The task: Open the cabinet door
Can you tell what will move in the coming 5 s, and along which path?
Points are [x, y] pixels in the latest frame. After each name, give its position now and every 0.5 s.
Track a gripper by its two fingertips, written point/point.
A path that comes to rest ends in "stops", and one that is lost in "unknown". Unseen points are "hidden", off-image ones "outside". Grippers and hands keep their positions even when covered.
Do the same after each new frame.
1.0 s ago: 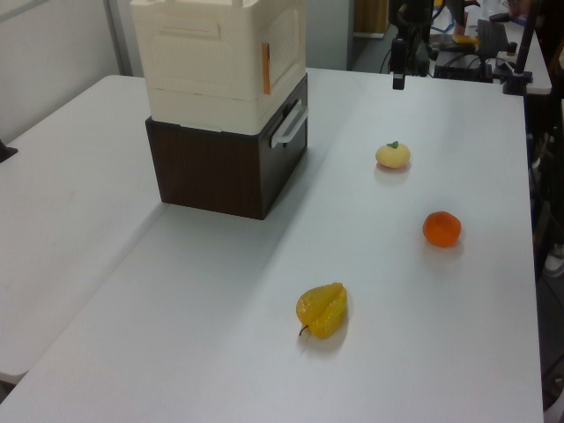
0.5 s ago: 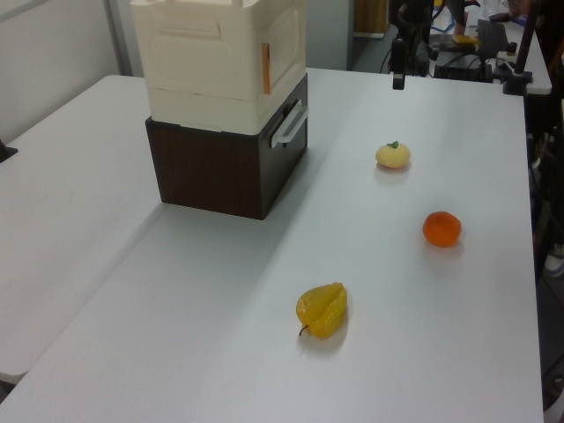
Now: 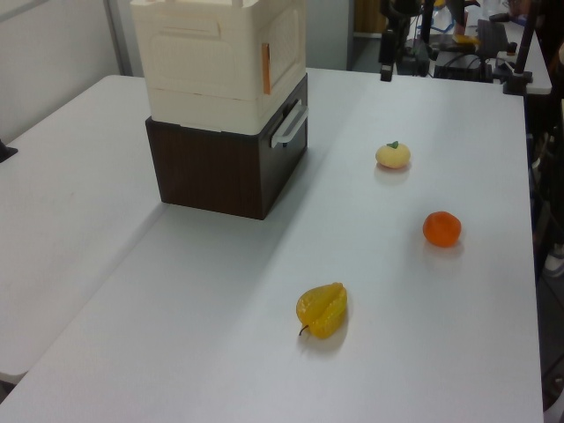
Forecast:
cream cabinet door with copper handle: [281, 49] [281, 49] [281, 49] [281, 49] [281, 49] [282, 49] [283, 49] [286, 50] [291, 50] [297, 50] [300, 50]
gripper: [397, 63]/[387, 82] [341, 58]/[331, 76] [301, 65]/[285, 79] [279, 60]/[266, 73] [272, 69]/[264, 77] [270, 71]/[267, 74] [271, 71]/[268, 74] [280, 73]/[278, 75] [302, 77]/[295, 85] [332, 50]/[318, 65] [329, 4]/[314, 17]

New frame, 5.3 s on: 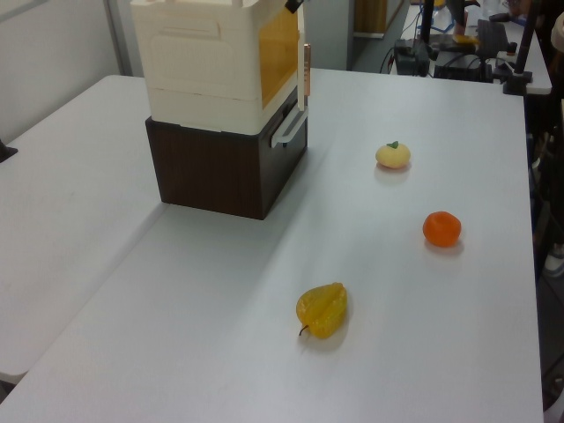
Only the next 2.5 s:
cream cabinet door with copper handle: [301, 50] [310, 50] [329, 47] [347, 42] [355, 37] [358, 34]
gripper: outside/[293, 9] [292, 19]/[276, 32] [321, 30]/[304, 46] [370, 36]/[355, 55] [388, 51]/[374, 68] [402, 63]/[389, 81]

